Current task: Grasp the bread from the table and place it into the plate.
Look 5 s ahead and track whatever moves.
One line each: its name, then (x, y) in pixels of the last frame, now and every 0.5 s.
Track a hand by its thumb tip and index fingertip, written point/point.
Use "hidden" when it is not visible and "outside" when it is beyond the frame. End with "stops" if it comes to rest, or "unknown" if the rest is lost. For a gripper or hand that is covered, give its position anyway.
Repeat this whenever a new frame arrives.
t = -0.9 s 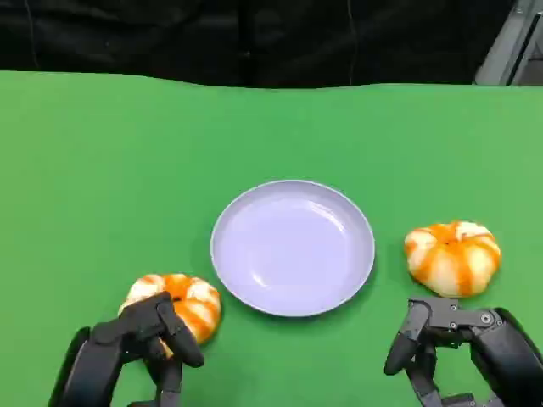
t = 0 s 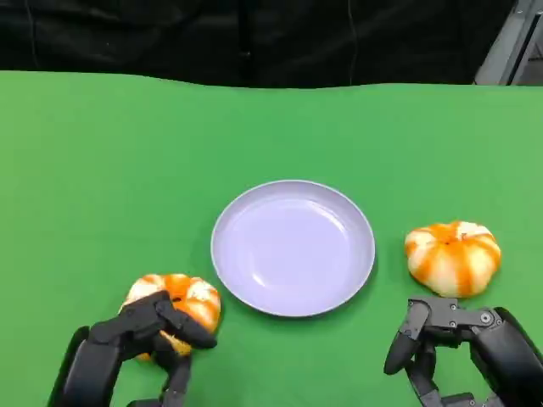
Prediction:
orange striped bread: (170, 316) (170, 316) (170, 316) (170, 316) (170, 316) (165, 309) (161, 292) (157, 275) (205, 230) (243, 224) (244, 237)
left robot hand: (158, 341)/(212, 343) (187, 377)/(195, 288) (194, 379)/(193, 255) (192, 366)/(203, 254) (176, 365)/(187, 282) (176, 343)/(182, 282) (170, 328)/(176, 265) (164, 313)/(169, 249) (209, 317)/(216, 208) (250, 322)/(248, 174) (241, 316)/(239, 187)
right robot hand: (427, 350)/(389, 371) (422, 353)/(384, 374) (415, 354)/(377, 375) stops

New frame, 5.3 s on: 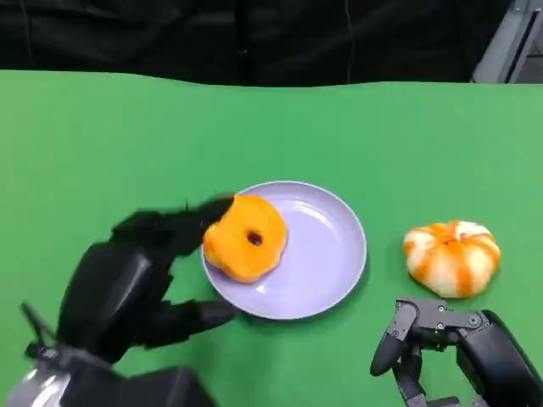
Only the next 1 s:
left robot hand: (232, 311)/(232, 198) (172, 330)/(203, 319) (149, 350)/(191, 364)

